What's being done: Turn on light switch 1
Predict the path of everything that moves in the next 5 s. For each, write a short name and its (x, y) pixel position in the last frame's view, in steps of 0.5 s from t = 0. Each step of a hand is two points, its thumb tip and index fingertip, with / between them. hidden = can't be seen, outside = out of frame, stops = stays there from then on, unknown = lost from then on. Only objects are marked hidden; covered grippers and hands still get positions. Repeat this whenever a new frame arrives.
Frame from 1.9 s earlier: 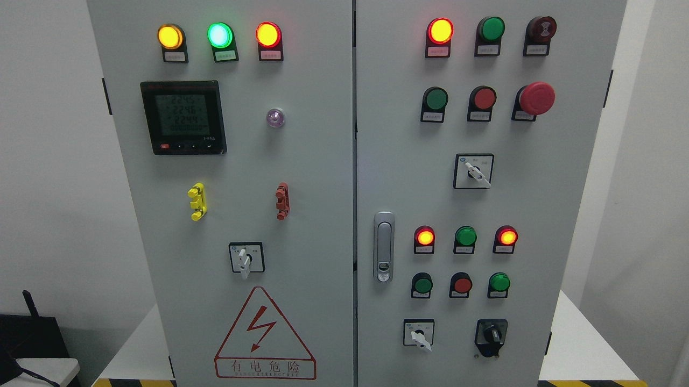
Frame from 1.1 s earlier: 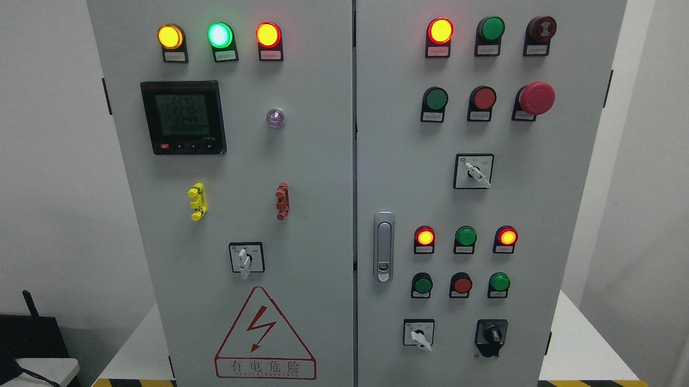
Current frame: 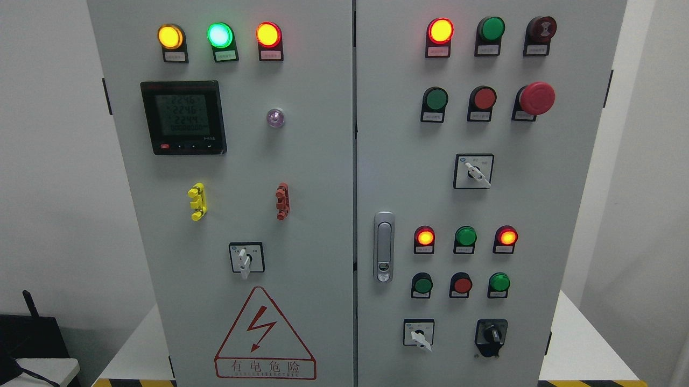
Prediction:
dark grey robot hand: outside outside outside outside outside outside outside (80, 385)/(93, 357) (117, 358)/(132, 338) (166, 331)/(170, 324) (216, 306)/(204, 312)

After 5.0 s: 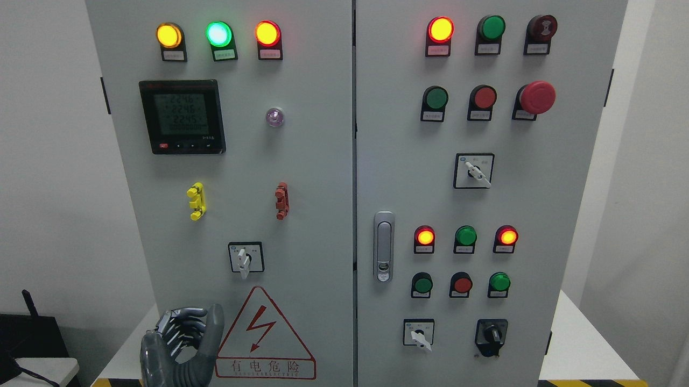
dark grey robot hand: (217, 305)/(205, 312) (232, 295)/(216, 305) (242, 281)/(224, 297) (244, 272)/(225, 290) (245, 271)/(226, 287) (246, 269)/(228, 284) (250, 265)/(235, 279) (253, 261)/(239, 275) (254, 258)/(240, 274) stops

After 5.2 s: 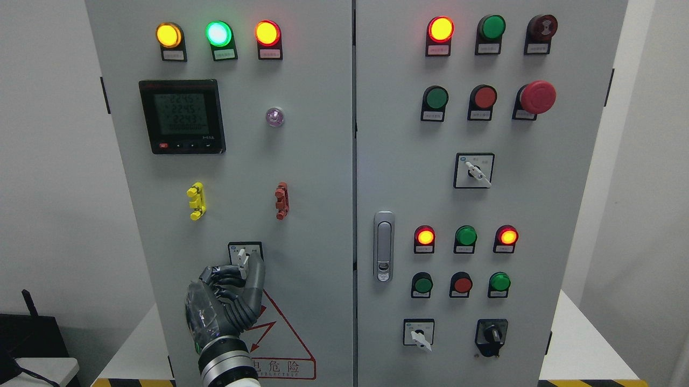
dark grey robot hand: (255, 252)/(240, 270) (255, 250)/(239, 268) (254, 248)/(239, 267) (253, 248)/(239, 267) (253, 249)/(239, 267) (250, 250)/(239, 267) (246, 250)/(238, 267) (243, 250)/(238, 268) (242, 248)/(236, 268) (250, 246)/(237, 268) (255, 248)/(236, 271)

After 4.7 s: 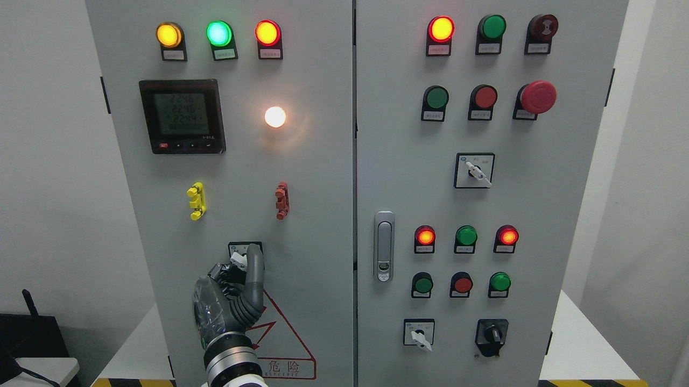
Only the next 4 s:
dark grey robot hand: (254, 245)/(237, 269) (255, 250)/(236, 273) (256, 261)/(239, 284) (244, 294)/(230, 307) (237, 314)/(224, 321) outside outside outside outside

